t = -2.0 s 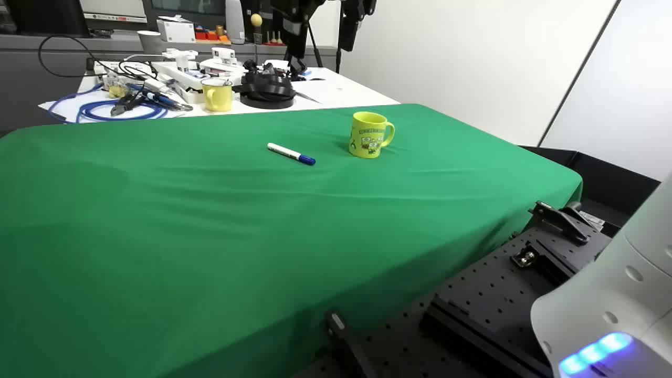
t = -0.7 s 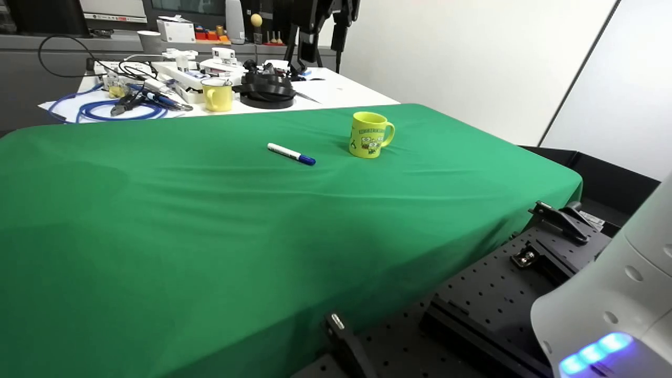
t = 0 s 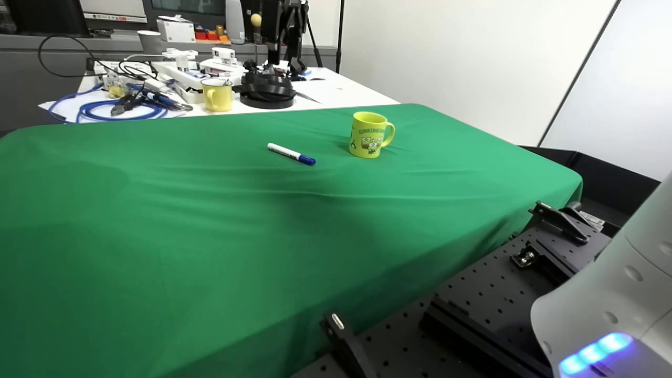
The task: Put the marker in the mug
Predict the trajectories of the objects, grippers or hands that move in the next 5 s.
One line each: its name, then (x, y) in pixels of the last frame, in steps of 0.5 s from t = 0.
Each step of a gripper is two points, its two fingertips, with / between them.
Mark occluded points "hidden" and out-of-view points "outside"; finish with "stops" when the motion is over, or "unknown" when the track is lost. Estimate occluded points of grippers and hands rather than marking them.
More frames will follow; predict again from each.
gripper: (292, 56)/(275, 64) (278, 66)/(263, 73) (286, 82)/(269, 89) (285, 83)/(269, 90) (285, 101)/(267, 110) (290, 116)/(270, 126) (297, 123)/(276, 132) (298, 128)/(277, 138) (295, 135)/(275, 146) (293, 144)/(276, 153) (288, 153)/(282, 157)

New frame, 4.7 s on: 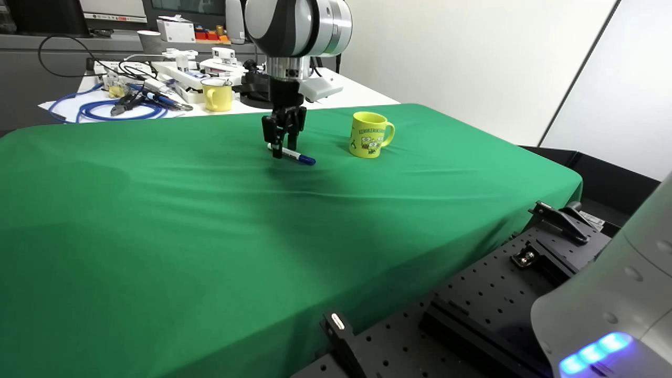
white marker with blue cap: (291, 154) (288, 155) (287, 144) (288, 126) (306, 101) (339, 86) (371, 64) (387, 61) (395, 70) (396, 83) (391, 97)
gripper: (291, 148)/(278, 156) (286, 153)/(282, 156) (282, 149)/(278, 152) (284, 125)/(280, 128) (300, 100)/(297, 103) (335, 88)/(333, 91) (365, 67)/(365, 71) (380, 65)/(381, 68) (389, 78)/(390, 81) (391, 89)/(392, 91) (388, 103)/(389, 106)

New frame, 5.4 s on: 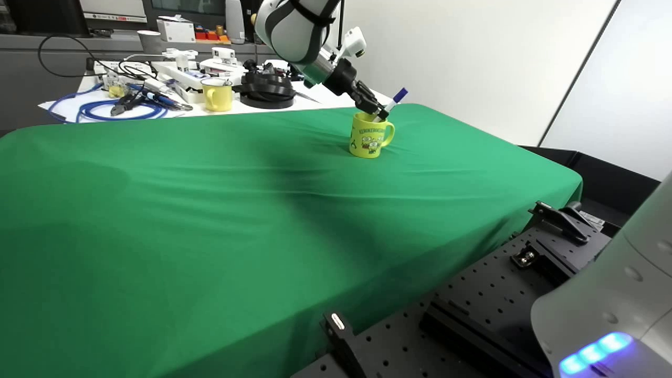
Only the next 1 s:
white marker with blue cap: (386, 109) (368, 127) (365, 128)
gripper: (384, 114)/(384, 116) (371, 97)/(373, 107) (363, 65)/(365, 81)

